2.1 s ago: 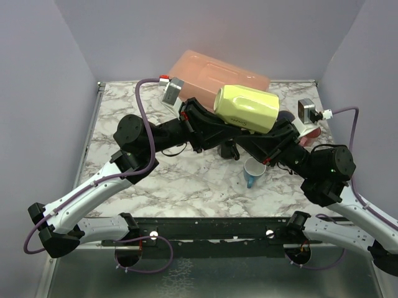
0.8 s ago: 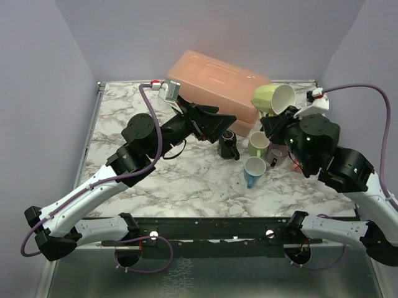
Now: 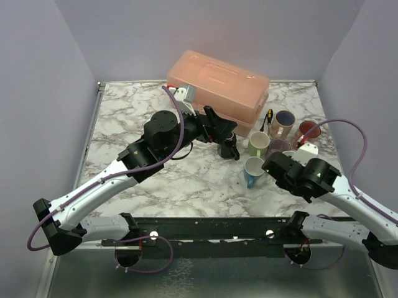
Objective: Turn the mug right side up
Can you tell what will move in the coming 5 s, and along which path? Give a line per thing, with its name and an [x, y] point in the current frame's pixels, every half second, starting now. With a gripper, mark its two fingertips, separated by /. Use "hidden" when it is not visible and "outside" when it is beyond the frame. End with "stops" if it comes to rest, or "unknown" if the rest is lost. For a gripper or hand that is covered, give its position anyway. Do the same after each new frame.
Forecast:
yellow mug: [287, 165] hidden hidden hidden hidden [275, 176] stops
black mug: [228, 145] [228, 145] [228, 145] [228, 145] [228, 145] [228, 145] [224, 146] [216, 147] [214, 146] [212, 143] [217, 120]
robot's left gripper: [217, 119]/[236, 123] [216, 125]/[236, 128] [215, 126]/[235, 129] [212, 130]/[232, 132] [212, 145]/[233, 144] [219, 150]/[239, 147] [210, 148]/[230, 147] [208, 152]/[220, 153] [212, 153]/[217, 154] [213, 152]/[214, 152] [210, 119]/[211, 120]
robot's right gripper: [283, 179]/[285, 180] [272, 188]/[274, 189] [270, 188]/[272, 189] [264, 180]/[276, 186] [267, 161]/[280, 168] [267, 159]/[279, 167] [269, 160]/[281, 168] [267, 160]/[279, 167] [264, 160]/[276, 167] [260, 158]/[271, 164] [245, 139]/[257, 145]

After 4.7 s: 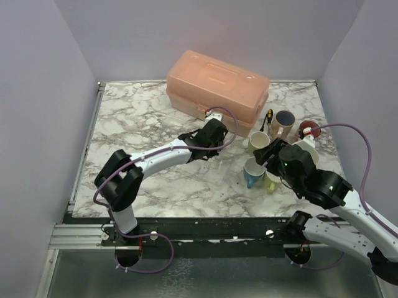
black mug: [210, 141] [221, 106] [229, 88] [228, 89] [223, 91] [233, 88] [274, 88] hidden hidden hidden hidden
robot's left gripper: [212, 148]/[213, 148] [213, 107]/[214, 107] [229, 100]/[229, 101] [224, 104]/[224, 104] [222, 107]/[221, 108] [222, 109]/[219, 113] [214, 118]/[222, 118] [211, 123]/[222, 122] [208, 127]/[220, 126] [206, 129]/[219, 128] [204, 132]/[218, 131]
robot's right gripper: [255, 151]/[267, 158] [236, 134]/[247, 139] [233, 123]/[240, 124] [228, 115]/[232, 114] [221, 113]/[221, 113] [228, 108]/[229, 108] [269, 100]/[271, 101] [303, 115]/[305, 116] [317, 157]/[318, 159] [307, 178]/[308, 180] [297, 182]/[298, 184]

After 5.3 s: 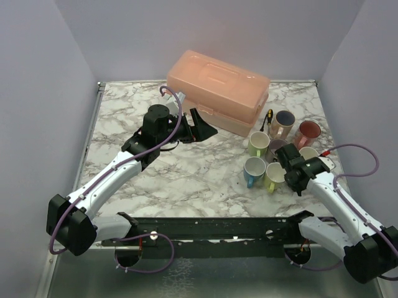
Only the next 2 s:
robot's left gripper: [203, 132]/[217, 131] [200, 131]/[215, 130] [185, 120]/[205, 117] [157, 105]/[181, 100] [132, 101]/[160, 97]
robot's right gripper: [295, 182]/[296, 184] [294, 174]/[302, 183] [302, 165]/[311, 178] [319, 135]/[341, 153] [342, 127]/[368, 143]

